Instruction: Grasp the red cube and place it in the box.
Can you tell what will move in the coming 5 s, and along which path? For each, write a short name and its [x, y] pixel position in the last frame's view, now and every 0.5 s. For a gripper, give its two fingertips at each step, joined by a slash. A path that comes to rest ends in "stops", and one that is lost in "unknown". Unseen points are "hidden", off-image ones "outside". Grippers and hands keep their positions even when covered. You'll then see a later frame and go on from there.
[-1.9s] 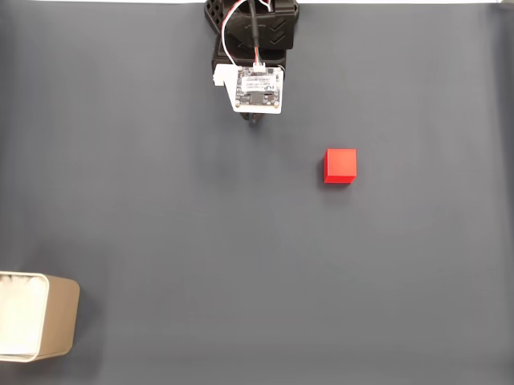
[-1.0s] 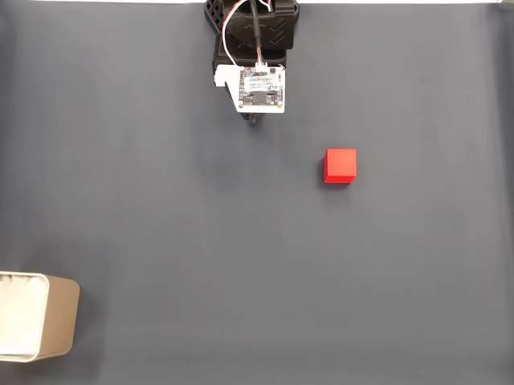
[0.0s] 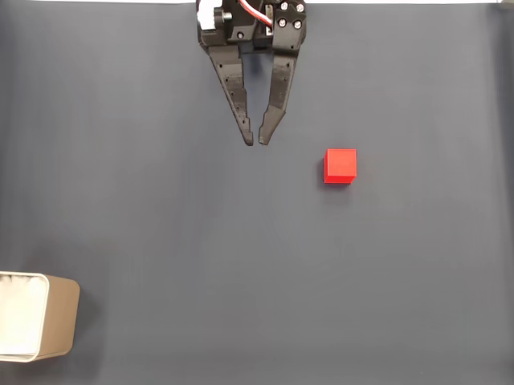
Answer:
black robot gripper: [250, 144]/[263, 144] [240, 150]/[253, 152] [250, 147]/[262, 148] [282, 144]/[292, 144] [304, 139]/[323, 136] [314, 138]/[338, 130] [320, 150]/[361, 130] [326, 158]/[376, 129] [325, 161]/[376, 132] [324, 165]/[374, 136] [323, 168]/[372, 139]

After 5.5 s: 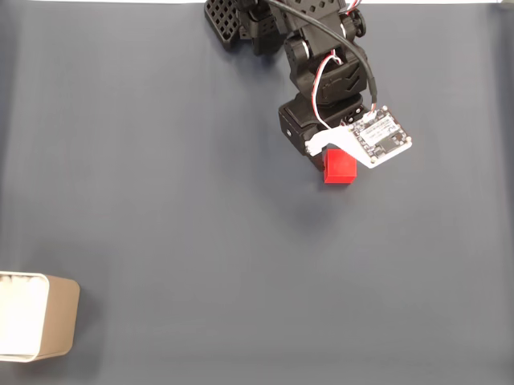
red cube: [340, 165] [340, 165] [345, 166] [350, 166] [357, 165] [360, 164] [360, 165] [361, 166] [352, 183] [330, 206] [290, 236]
black robot gripper: [322, 171]/[371, 143] [322, 172]/[370, 145] [328, 172]/[376, 144] [335, 173]/[382, 142] [342, 172]/[388, 139] [345, 172]/[389, 139] [346, 172]/[384, 145] [346, 173]/[377, 154] [336, 189]/[368, 173] [311, 209]/[348, 198] [270, 234]/[310, 231]

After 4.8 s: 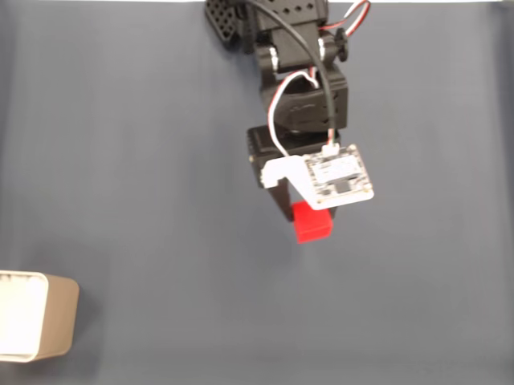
red cube: [312, 221] [257, 258] [205, 292] [150, 304] [95, 316] [40, 328] [18, 323] [0, 318] [0, 315] [2, 315] [14, 313]
black robot gripper: [292, 221]/[332, 214] [239, 255]/[279, 257] [186, 285]/[229, 294] [131, 295]/[175, 309] [77, 306]/[121, 325] [22, 316]/[67, 340] [10, 312]/[39, 337] [0, 308]/[15, 333] [0, 306]/[6, 332] [0, 306]/[12, 334] [0, 305]/[46, 342]

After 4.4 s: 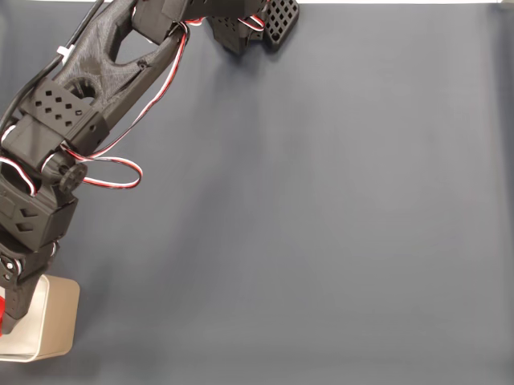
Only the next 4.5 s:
red cube: [0, 315] [12, 314] [24, 312] stops
black robot gripper: [0, 306]/[6, 333] [0, 305]/[39, 341] [0, 304]/[73, 349] [0, 304]/[73, 349] [0, 304]/[71, 351] [0, 298]/[0, 306] [188, 223]/[197, 226] [241, 154]/[250, 158] [247, 133]/[254, 136] [251, 123]/[256, 124]

